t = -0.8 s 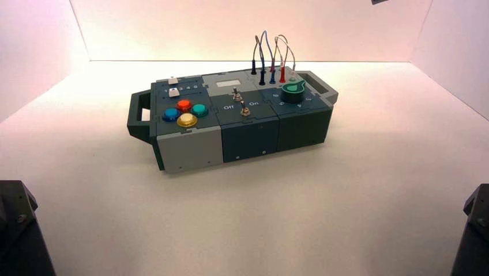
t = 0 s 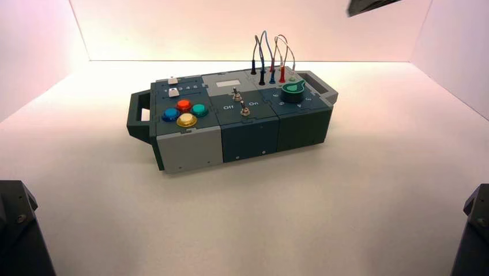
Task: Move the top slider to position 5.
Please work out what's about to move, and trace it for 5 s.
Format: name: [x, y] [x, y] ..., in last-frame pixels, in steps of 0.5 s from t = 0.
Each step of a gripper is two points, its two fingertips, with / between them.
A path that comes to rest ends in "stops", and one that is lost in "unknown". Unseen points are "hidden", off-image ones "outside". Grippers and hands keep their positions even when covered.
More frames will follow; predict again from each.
white slider knob: [173, 80] [173, 80] [173, 80] [173, 80] [173, 80] [173, 80] [174, 80] [177, 80] [180, 80] [182, 79] [186, 79]
robot's left gripper: outside [83, 13]/[83, 13] [60, 5]/[60, 5] [47, 4]/[47, 4] stops
robot's right gripper: [355, 7]/[355, 7] [331, 9]/[331, 9] [266, 21]/[266, 21] [197, 54]/[198, 54] [167, 64]/[167, 64] [158, 69]/[158, 68] [164, 72]/[164, 72] [169, 73]/[169, 73] [175, 72]/[175, 72] [179, 72]/[179, 72] [183, 75]/[183, 75]

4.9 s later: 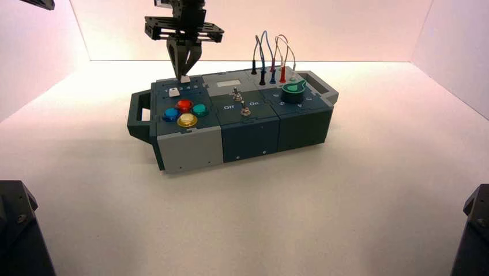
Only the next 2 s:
robot's right gripper: [182, 74]/[182, 74] [188, 75]/[188, 75] [190, 73]/[190, 73] [191, 41]/[191, 41] [207, 62]/[207, 62]

